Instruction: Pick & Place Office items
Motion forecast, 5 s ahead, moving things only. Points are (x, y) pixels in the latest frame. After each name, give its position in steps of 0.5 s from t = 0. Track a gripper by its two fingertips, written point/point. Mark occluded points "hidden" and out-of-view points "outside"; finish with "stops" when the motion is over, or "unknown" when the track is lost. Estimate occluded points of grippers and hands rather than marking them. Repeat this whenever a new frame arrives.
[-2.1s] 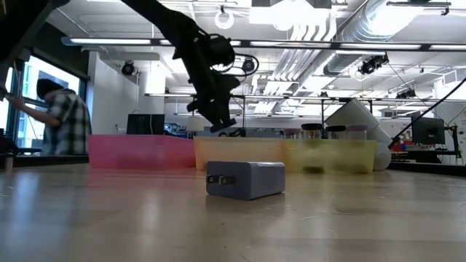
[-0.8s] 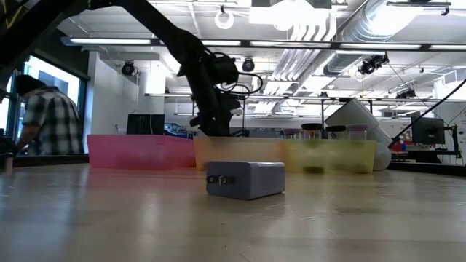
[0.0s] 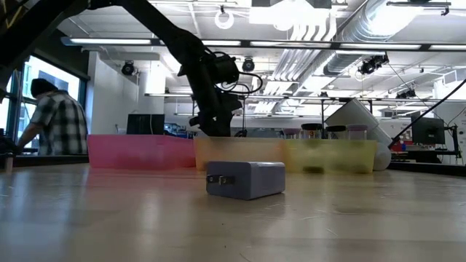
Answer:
robot's left gripper: (221, 144)/(227, 143) (220, 153)/(227, 152) (217, 149)/(228, 149) (228, 102)/(239, 97) (243, 87)/(258, 73) (258, 62)/(279, 37) (271, 45)/(294, 12) (264, 50)/outside (275, 30)/outside outside outside

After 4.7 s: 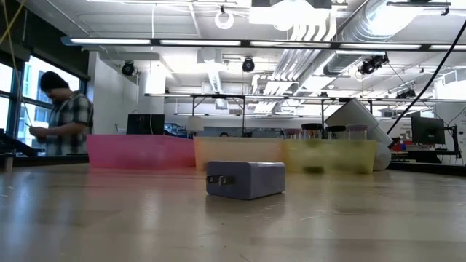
grey wall charger: (245, 180) (245, 180) (245, 180) (245, 180) (245, 180) (245, 180) (245, 180) (245, 180) (251, 180) (222, 100) (207, 47)
robot's left gripper: outside (224, 7)/outside (269, 43)/outside (288, 43)/outside (239, 74)/(312, 35) (242, 126)/(321, 103) (220, 144)/(289, 139) (225, 168)/(289, 172) (227, 189)/(275, 196) (204, 131)/(235, 131) (196, 42)/(214, 36)

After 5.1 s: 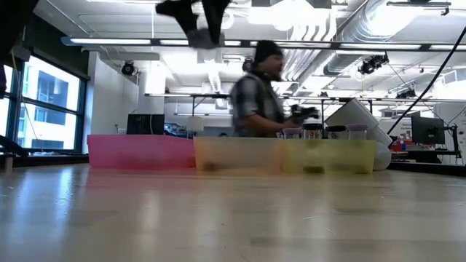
grey wall charger: (205, 39) (190, 69) (156, 108) (150, 127) (144, 145) (133, 153) (117, 158) (112, 160) stops
robot's left gripper: (197, 49)/(213, 45) (183, 75)/(195, 74) (147, 111)/(157, 113) (135, 127)/(145, 131) (139, 140)/(149, 145) (139, 141)/(149, 146) (141, 151)/(152, 157) (139, 150)/(150, 156) (136, 137)/(148, 143) (138, 121)/(150, 126) (131, 111)/(141, 116)

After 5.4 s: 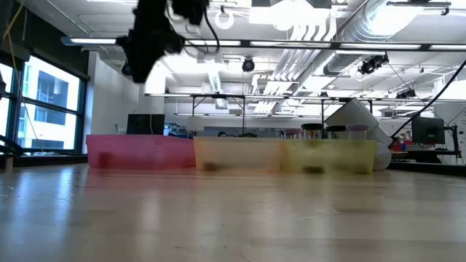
robot's left gripper: (136, 82)/(141, 82) (123, 30)/(123, 30) (129, 16)/(129, 16) (127, 33)/(127, 33) (129, 44)/(129, 44) (115, 54)/(115, 54) (105, 91)/(105, 91) (88, 94)/(88, 94) (103, 99)/(103, 99) stops
robot's right gripper: outside outside outside (406, 5)/(405, 6) (396, 24)/(396, 24) (389, 46)/(389, 46) (385, 55)/(385, 55) (376, 63)/(376, 63) (371, 70)/(371, 70) stops

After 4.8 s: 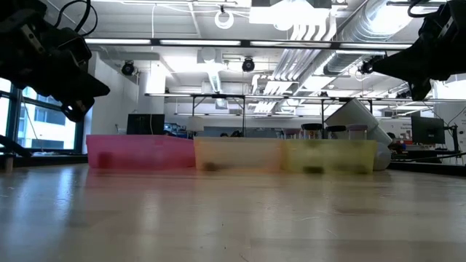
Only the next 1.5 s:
robot's left gripper: (105, 97)/(105, 97) (97, 94)/(97, 94) (99, 94)/(99, 94) (102, 54)/(102, 54)

